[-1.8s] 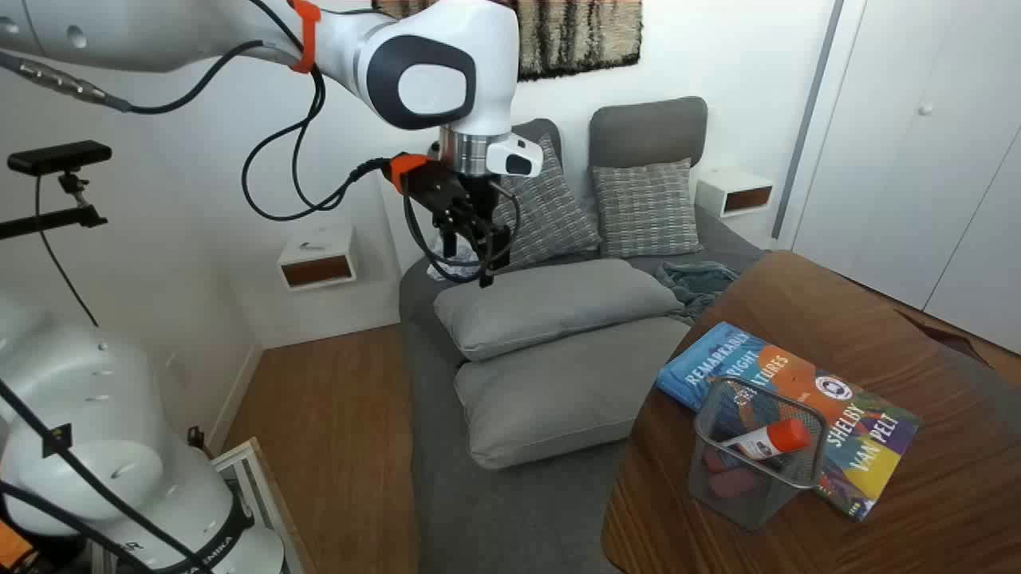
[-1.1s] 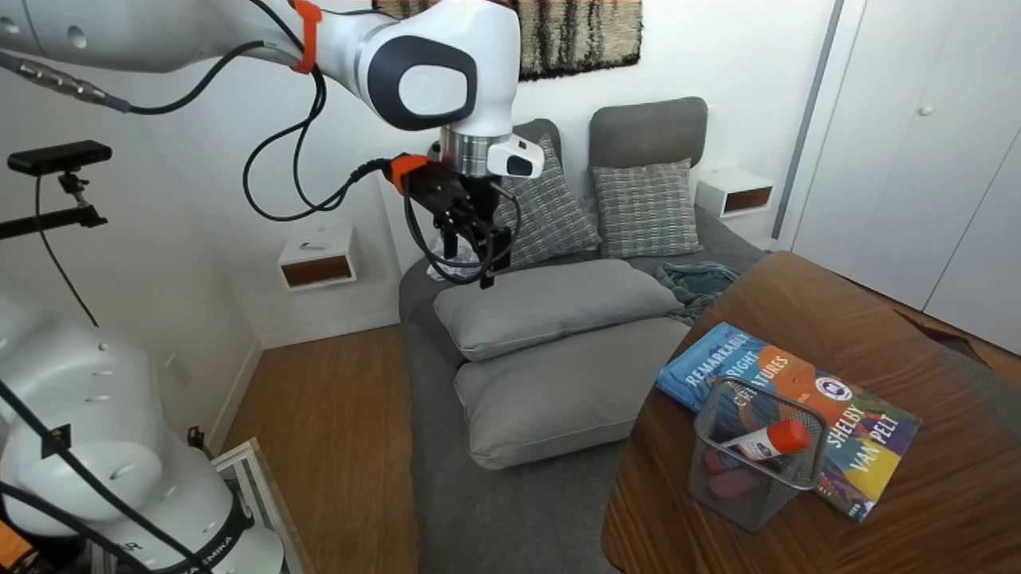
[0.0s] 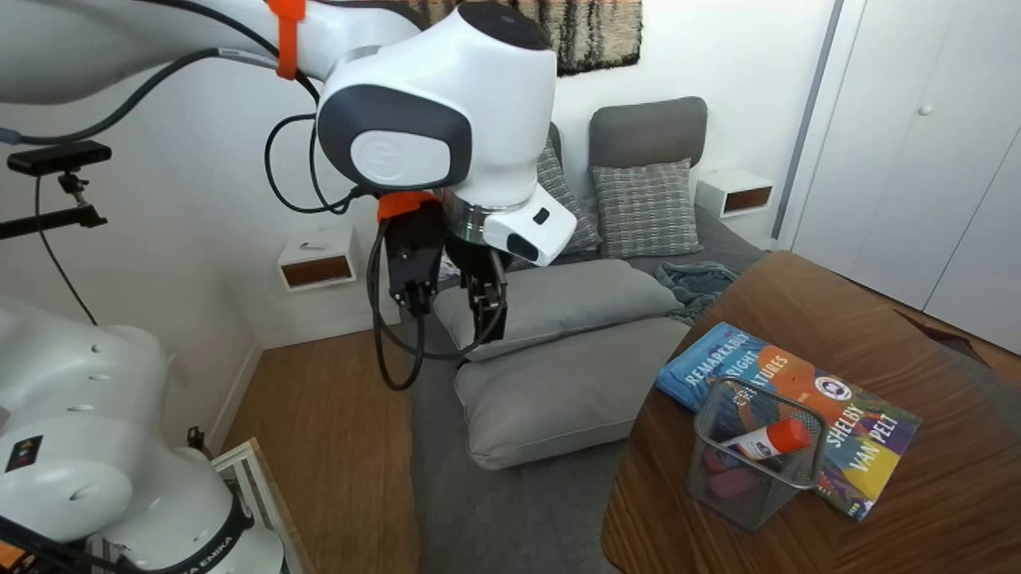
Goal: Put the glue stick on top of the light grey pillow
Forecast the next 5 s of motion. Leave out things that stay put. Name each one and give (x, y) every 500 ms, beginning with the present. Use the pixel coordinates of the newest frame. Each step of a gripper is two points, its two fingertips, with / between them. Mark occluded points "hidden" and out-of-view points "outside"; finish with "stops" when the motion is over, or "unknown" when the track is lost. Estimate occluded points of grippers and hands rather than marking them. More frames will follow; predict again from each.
gripper: (482, 344)/(469, 292) (554, 343)/(536, 292) (708, 335)/(670, 291) (774, 399)/(738, 340) (724, 431)/(725, 358) (717, 439)/(722, 364) (770, 465)/(751, 397) (789, 443)/(774, 397) (785, 462)/(771, 414) (791, 454)/(778, 408) (796, 442)/(789, 420)

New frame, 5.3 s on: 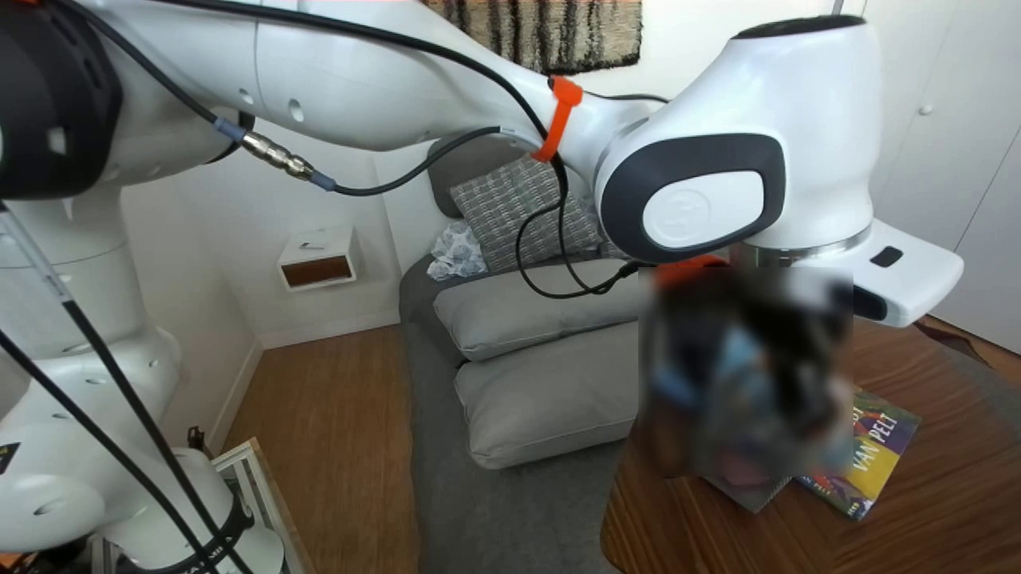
glue stick with orange cap: (759, 429) (726, 413) (697, 397) (700, 322) (704, 247) (685, 242) (609, 249) (594, 254) (583, 278) (572, 302) (564, 320)
grey wire mesh basket: (763, 434) (725, 422) (691, 419) stops
pink eraser: (743, 470) (705, 456) (680, 454) stops
gripper: (796, 441)/(789, 419) (744, 419)/(736, 396) (721, 395)/(715, 372) (793, 341)/(785, 318) (725, 236)/(718, 217) (718, 238)/(711, 220) (623, 235)/(615, 225) (612, 242)/(603, 233) (596, 262)/(588, 253) (577, 292)/(569, 285) (576, 295)/(568, 288)

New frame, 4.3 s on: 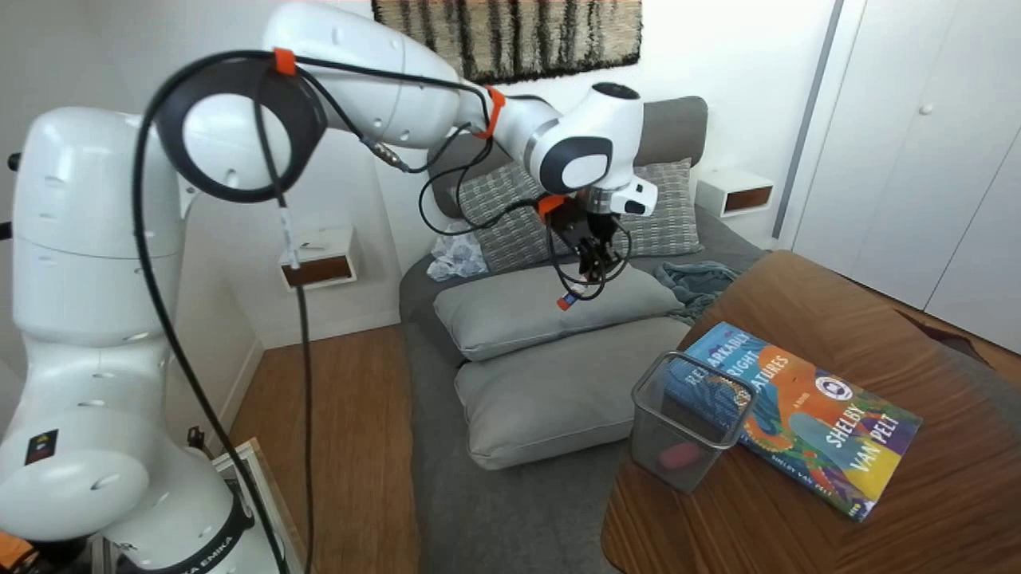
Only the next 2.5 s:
glue stick with orange cap: (576, 293) (568, 311) (560, 329) (558, 341) stops
gripper: (593, 284)/(585, 276) (571, 296)/(564, 289) (576, 311)/(570, 303) (568, 346)/(564, 338) (576, 352)/(573, 342) (587, 340)/(579, 317)

